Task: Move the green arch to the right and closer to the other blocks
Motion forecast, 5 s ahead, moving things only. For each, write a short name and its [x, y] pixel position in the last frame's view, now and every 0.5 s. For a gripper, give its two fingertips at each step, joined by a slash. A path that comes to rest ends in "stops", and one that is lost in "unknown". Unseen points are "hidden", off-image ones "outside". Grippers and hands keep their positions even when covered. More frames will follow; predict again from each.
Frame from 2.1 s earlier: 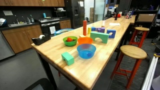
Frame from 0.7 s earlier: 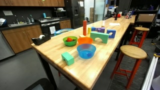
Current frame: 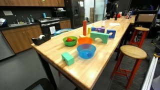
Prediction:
large green arch block: [99, 37] [99, 37] [99, 37] [99, 37] [99, 37] [99, 37] [99, 37] [99, 37] [99, 35] [99, 32] [102, 29]
gripper: [112, 18]/[108, 20] [109, 25]/[106, 28] [108, 26]/[105, 29] [108, 28]/[105, 30] [107, 30]/[104, 32] [102, 32]/[100, 35] [100, 34]/[98, 37] [99, 36]/[98, 37] [99, 36]/[98, 37] [99, 32]/[98, 34] [102, 28]/[101, 29]

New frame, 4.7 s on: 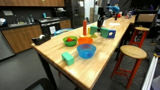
large green arch block: [99, 31] [103, 29] [106, 26] [108, 22] [106, 21] [101, 22] [98, 23] [100, 22] stops
gripper: [100, 30]/[99, 32] [103, 27]/[102, 28] [107, 24]/[106, 25] [108, 21]/[108, 23] [107, 19]/[107, 20] [100, 22]/[98, 22] [98, 22]/[96, 21] [102, 21]/[99, 21] [103, 22]/[100, 22] [102, 22]/[99, 23] [104, 22]/[100, 22]

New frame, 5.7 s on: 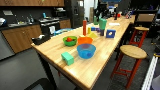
large green arch block: [100, 23] [99, 22] [100, 22] [100, 26] [99, 29] [99, 31] [98, 32] stops
gripper: [102, 21]/[98, 22] [101, 20]/[97, 21] [101, 21]/[98, 22] [101, 24]/[98, 25] [101, 27]/[97, 28] [100, 29]/[97, 30] [100, 30]/[97, 31] [101, 30]/[95, 31] [101, 28]/[94, 29] [103, 25]/[96, 26] [106, 24]/[101, 26]

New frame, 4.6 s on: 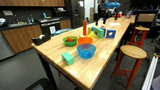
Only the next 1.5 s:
gripper: [104, 24]/[97, 26] [107, 24]/[102, 26] [107, 27]/[106, 29] [108, 29]/[108, 32]

